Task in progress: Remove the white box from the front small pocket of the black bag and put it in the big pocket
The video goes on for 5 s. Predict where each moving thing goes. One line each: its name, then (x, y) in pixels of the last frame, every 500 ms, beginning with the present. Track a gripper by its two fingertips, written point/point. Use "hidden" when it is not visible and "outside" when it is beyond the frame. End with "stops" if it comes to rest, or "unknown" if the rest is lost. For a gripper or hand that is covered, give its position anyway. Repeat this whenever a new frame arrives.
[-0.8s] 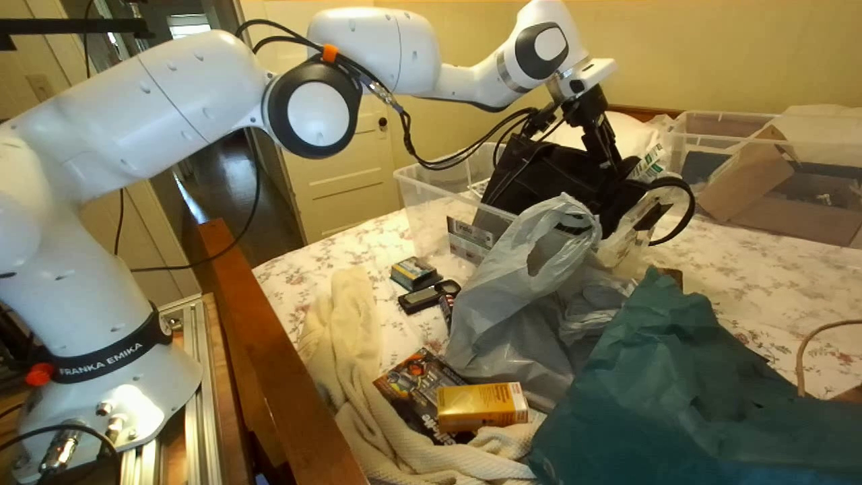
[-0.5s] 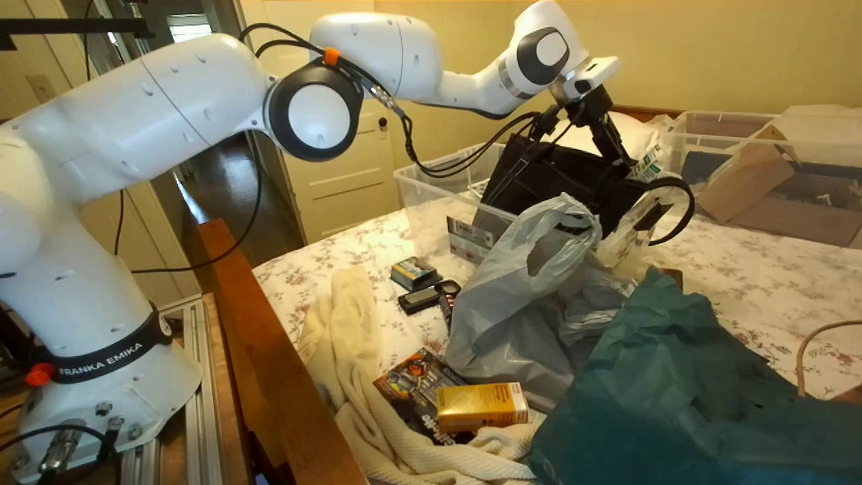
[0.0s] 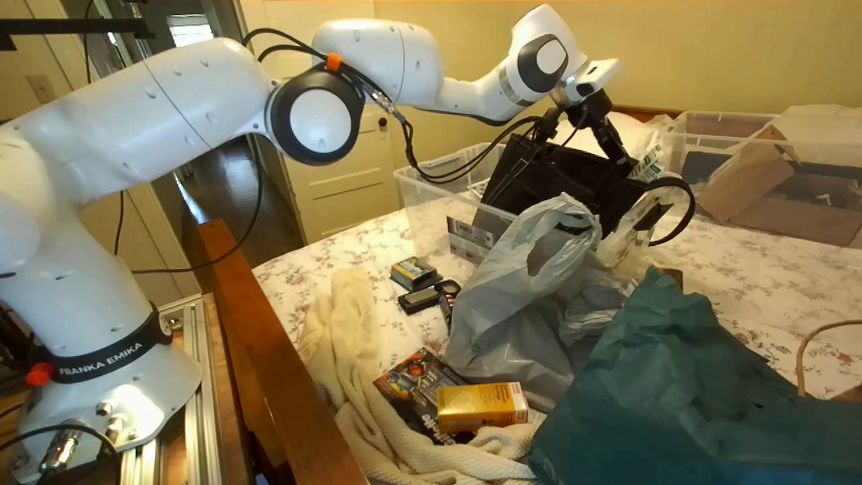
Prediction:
gripper: (630, 170)/(627, 162) (637, 164)/(626, 152) (636, 168)/(617, 159) (629, 175)/(608, 166) (622, 190)/(609, 185) (621, 190)/(619, 189) (623, 178)/(623, 178) (619, 169)/(618, 169) (623, 166)/(614, 163) (621, 165)/(604, 159) (613, 160)/(594, 153)

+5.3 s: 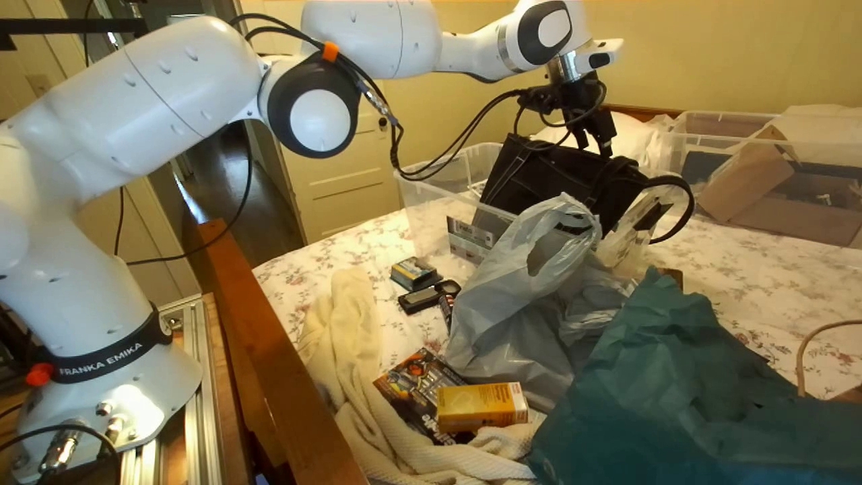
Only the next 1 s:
gripper: (607, 157)/(586, 149) (597, 165)/(577, 157) (594, 169)/(574, 160)

